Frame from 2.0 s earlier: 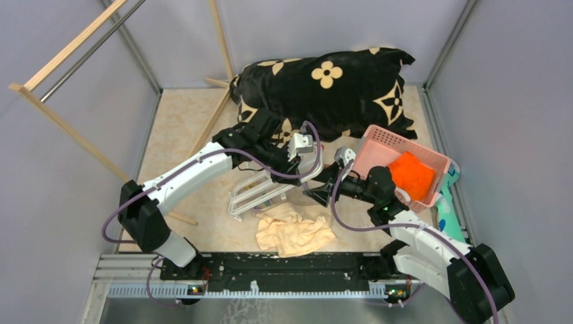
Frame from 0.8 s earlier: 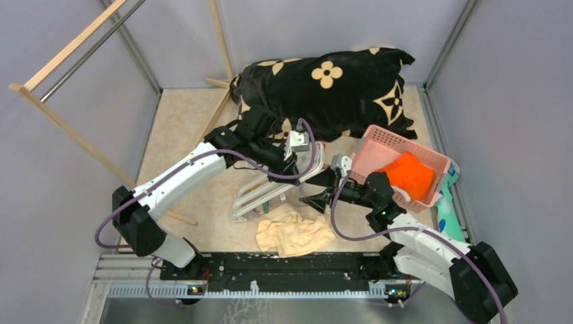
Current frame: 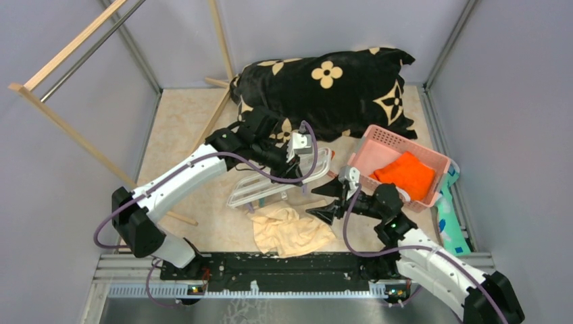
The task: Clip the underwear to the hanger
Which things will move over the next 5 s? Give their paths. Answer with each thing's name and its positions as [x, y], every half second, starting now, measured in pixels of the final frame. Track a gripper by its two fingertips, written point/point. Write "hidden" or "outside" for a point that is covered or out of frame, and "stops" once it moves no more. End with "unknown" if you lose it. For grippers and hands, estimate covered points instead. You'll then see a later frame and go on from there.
robot's left gripper: [302, 179]/[302, 183] [302, 175]/[302, 179] [299, 172]/[300, 176] [299, 172]/[300, 176] [300, 173]/[300, 177] [300, 174]/[301, 178] [300, 174]/[301, 178] [300, 173]/[300, 177] [300, 173]/[300, 177] [300, 174]/[300, 178] [289, 180]/[290, 184]
robot's right gripper: [306, 208]/[311, 190] [306, 210]/[308, 192] [312, 200]/[318, 181] [313, 201]/[322, 189] [317, 177]/[330, 165] [332, 159]/[339, 154] [330, 164]/[342, 156] [310, 206]/[314, 193] [300, 203]/[307, 188] [300, 191]/[310, 176] [317, 191]/[328, 176]

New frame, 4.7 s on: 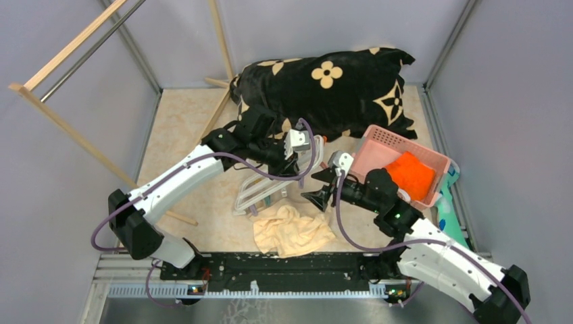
white clip hanger: [278, 175] [267, 182] [258, 189] [262, 186] [265, 184] stops
robot's left gripper: [299, 173]/[300, 178] [289, 183]/[289, 187] [287, 187]/[287, 191] [289, 188]/[290, 191] [291, 186]/[291, 190] [289, 187]/[288, 191] [285, 191]/[285, 195] stops
robot's right gripper: [302, 192]/[311, 175] [322, 185]/[335, 174] [323, 194]/[337, 189] [315, 193]/[325, 183] [309, 184]/[318, 171] [317, 174]/[329, 162] [322, 174]/[329, 159] [324, 164]/[331, 157] [317, 158]/[324, 164] [309, 162]/[314, 167] [305, 167]/[306, 169]

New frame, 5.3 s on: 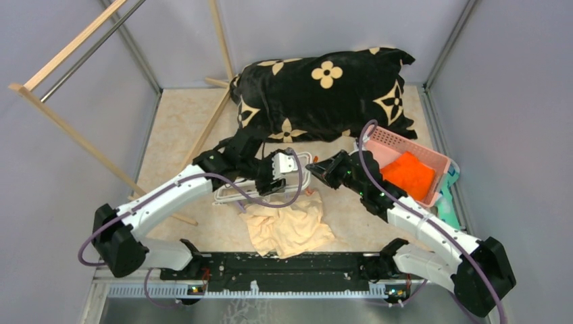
white clip hanger: [263, 180] [266, 172] [268, 163] [269, 159] [269, 159] [274, 156] [276, 155] [277, 154] [277, 153] [278, 154] [282, 153]
robot's left gripper: [283, 174]/[284, 191] [262, 155]/[279, 177] [276, 185]/[284, 208] [290, 185]/[302, 206] [297, 180]/[310, 199] [301, 172]/[318, 191] [302, 167]/[320, 187] [297, 169]/[315, 189] [302, 168]/[319, 189] stops
robot's right gripper: [308, 168]/[309, 168] [312, 162]/[312, 163] [311, 153]/[312, 154] stops

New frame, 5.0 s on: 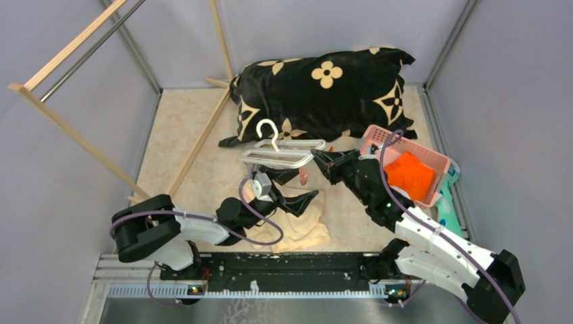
robot's left gripper: [302, 168]/[317, 189] [300, 168]/[315, 186] [300, 167]/[313, 181] [303, 166]/[317, 184] [301, 163]/[316, 179] [303, 165]/[311, 172] [301, 163]/[314, 175] [303, 164]/[311, 170] [303, 164]/[306, 166] [297, 160]/[300, 162] [295, 158]/[298, 160]
robot's right gripper: [312, 153]/[312, 154] [312, 154]/[312, 155] [312, 153]/[313, 155] [312, 153]/[312, 154] [312, 153]/[312, 154] [311, 154]/[311, 155] [311, 155]/[311, 156] [311, 155]/[311, 156] [312, 156]/[312, 157] [320, 165]/[322, 174] [331, 198]/[337, 203]

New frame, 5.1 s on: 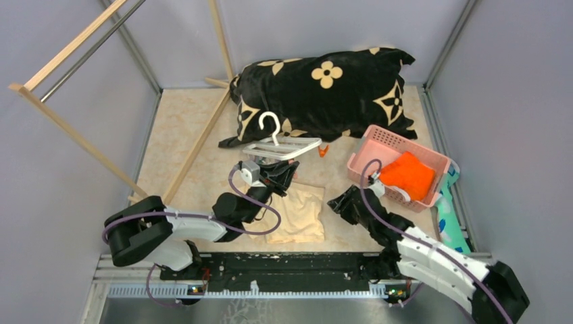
robot's right gripper: [330, 202]/[337, 207] [321, 198]/[328, 202] [322, 199]/[328, 203] [317, 194]/[323, 198] [319, 194]/[320, 194] [311, 201]/[311, 201] [304, 231]/[306, 230] [313, 216]/[322, 214] [310, 211]/[318, 215] [309, 211]/[316, 217] [308, 211]/[313, 218]

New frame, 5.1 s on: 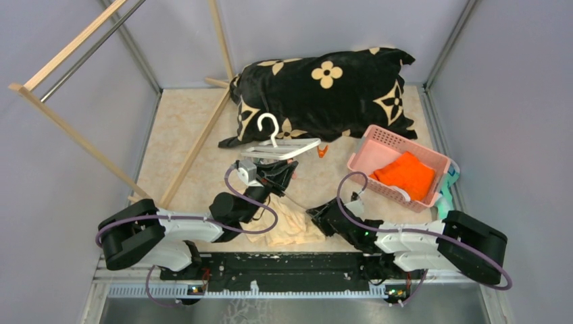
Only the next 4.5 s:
white clip hanger: [280, 149] [279, 149] [279, 149] [282, 154] [287, 161] [290, 165] [289, 165] [289, 167] [292, 168] [297, 170]
robot's left gripper: [294, 158]/[296, 160] [293, 159]/[296, 161] [291, 159]/[293, 160] [296, 163]/[298, 166] [303, 171]/[305, 174] [308, 179]/[309, 182] stops
robot's right gripper: [308, 211]/[313, 218] [307, 211]/[308, 212] [306, 196]/[307, 196] [306, 204]/[306, 204] [295, 209]/[295, 208] [296, 206]/[296, 206] stops

